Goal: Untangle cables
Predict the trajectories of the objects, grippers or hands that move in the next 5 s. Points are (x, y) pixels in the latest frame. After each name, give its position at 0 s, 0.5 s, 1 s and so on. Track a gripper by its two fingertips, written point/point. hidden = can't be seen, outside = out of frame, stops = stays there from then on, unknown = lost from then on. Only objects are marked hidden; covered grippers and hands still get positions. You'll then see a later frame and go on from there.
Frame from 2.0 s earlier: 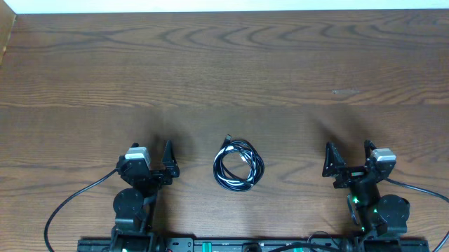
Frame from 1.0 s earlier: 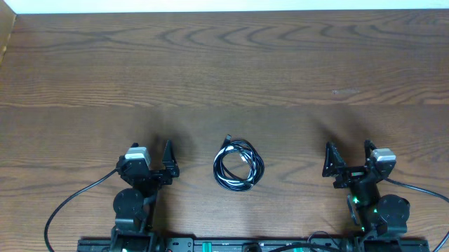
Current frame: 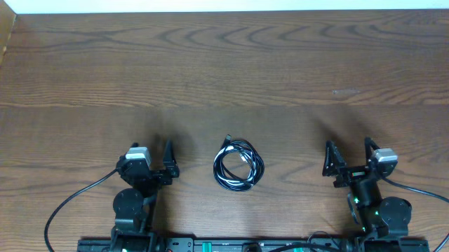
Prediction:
robot's left gripper: (137, 143)/(169, 141) (153, 138)/(184, 141) (164, 132)/(194, 135) (170, 169)/(200, 169) (154, 159)/(189, 166) (158, 166)/(189, 172) (158, 168)/(189, 175) stops
robot's right gripper: (329, 142)/(364, 139) (324, 143)/(359, 134) (309, 139)/(338, 136) (276, 167)/(305, 156) (243, 166)/(264, 151) (235, 177)/(250, 165) (232, 169)/(247, 156) (243, 177)/(257, 166) (245, 172)/(252, 167) (244, 166)/(250, 162) (249, 165)/(249, 165)

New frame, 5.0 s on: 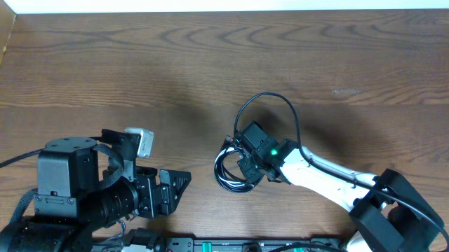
white cable: (237, 167) (239, 167) (240, 167) (253, 130) (256, 140) (257, 141) (258, 141) (259, 141) (261, 142) (259, 142) (254, 143)
black cable: (240, 165) (241, 165) (242, 165) (254, 127) (256, 141) (257, 141) (258, 141) (260, 141) (262, 141) (260, 141) (257, 140)
black cable: (240, 166) (241, 165) (242, 166) (254, 125) (259, 139) (263, 142) (278, 153) stops
robot's left gripper: (158, 170)/(189, 176) (158, 170)/(189, 176) (157, 170)/(188, 176) (155, 170)/(185, 175) (156, 172)/(185, 178) (151, 168)/(176, 173) (178, 147)/(198, 153) (237, 140)/(253, 152) (236, 117)/(252, 126) (237, 123)/(248, 128) (235, 136)/(236, 136)
robot's right gripper: (249, 165)/(249, 165) (249, 166)/(250, 164) (251, 165)/(251, 165) (247, 113)/(247, 113) (275, 113)/(275, 113) (305, 152)/(342, 155) (272, 139)/(314, 136) (270, 157)/(308, 139) (290, 165)/(330, 143) (289, 171)/(328, 147) (289, 171)/(325, 149)

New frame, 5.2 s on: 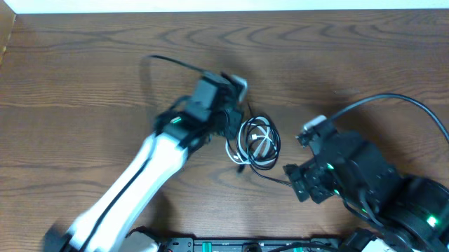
white cable: (253, 143) (228, 134) (227, 136) (227, 137) (227, 137) (227, 137) (227, 137) (227, 137) (226, 137) (223, 138) (220, 138)
black cable: (255, 139) (232, 105) (220, 167) (219, 179) stops
robot's left gripper: (237, 117)/(238, 117) (196, 113)/(198, 114) (176, 121)/(210, 139) (169, 137)/(200, 149) (159, 162)/(187, 168) stops
robot's right gripper: (287, 169)/(322, 148) (267, 160)/(299, 141) (264, 160)/(299, 139) (234, 143)/(266, 130) (217, 157)/(241, 140) (203, 146)/(223, 129) (205, 146)/(225, 130) (208, 150)/(227, 134) (211, 151)/(228, 138) (213, 146)/(221, 139) (213, 143)/(213, 143)

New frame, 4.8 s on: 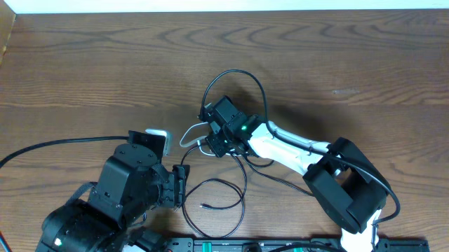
white cable: (220, 138) (219, 137) (216, 134) (243, 122) (254, 126) (267, 136) (264, 141) (262, 135) stops
robot's right gripper: (212, 141)/(213, 141) (213, 143)/(213, 143) (222, 113)/(222, 113) (265, 86)/(265, 86) (291, 87)/(291, 87) (347, 100)/(347, 100) (360, 45)/(360, 45) (325, 86)/(365, 90) (260, 110)/(293, 124) (250, 126)/(270, 143) (252, 135)/(263, 144)

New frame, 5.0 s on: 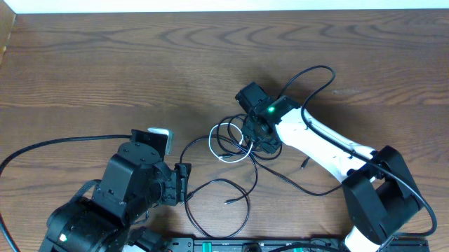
white cable: (261, 134) (261, 134) (261, 134) (261, 134) (258, 133) (267, 111) (323, 92) (423, 117) hidden hidden hidden
robot's left gripper: (161, 161)/(190, 167) (161, 161)/(190, 167) (161, 161)/(190, 167) (161, 161)/(190, 167) (161, 161)/(190, 167) (161, 161)/(190, 167) (161, 162)/(190, 167) (161, 162)/(190, 167) (161, 166)/(189, 171) (171, 164)/(199, 169) (172, 166)/(199, 171)
robot's right gripper: (252, 135)/(263, 144) (255, 134)/(266, 143) (248, 137)/(259, 144) (248, 138)/(258, 144) (253, 142)/(253, 142) (242, 99)/(242, 99) (382, 42)/(382, 42) outside outside outside outside

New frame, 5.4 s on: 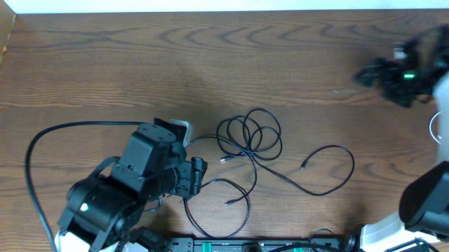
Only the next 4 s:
black cable: (222, 174) (222, 174) (221, 174) (221, 173) (231, 162) (258, 130) (275, 111) (274, 119) (277, 138)
black cable: (279, 157) (279, 157) (279, 157) (276, 155) (275, 145) (275, 111) (275, 92) (281, 104) (298, 137)
robot's left gripper: (179, 159)/(206, 166) (164, 160)/(192, 166) (153, 161)/(183, 166) (153, 161)/(183, 166) (153, 161)/(183, 166) (153, 160)/(183, 165) (161, 149)/(190, 155) (198, 94)/(222, 110) (229, 72)/(252, 93)
robot's right gripper: (351, 79)/(378, 93) (262, 130)/(289, 113) (240, 155)/(262, 137) (237, 150)/(241, 147) (247, 125)/(247, 125) (282, 58)/(282, 58) (300, 62)/(300, 62) (299, 90)/(299, 90) (334, 137)/(334, 137)

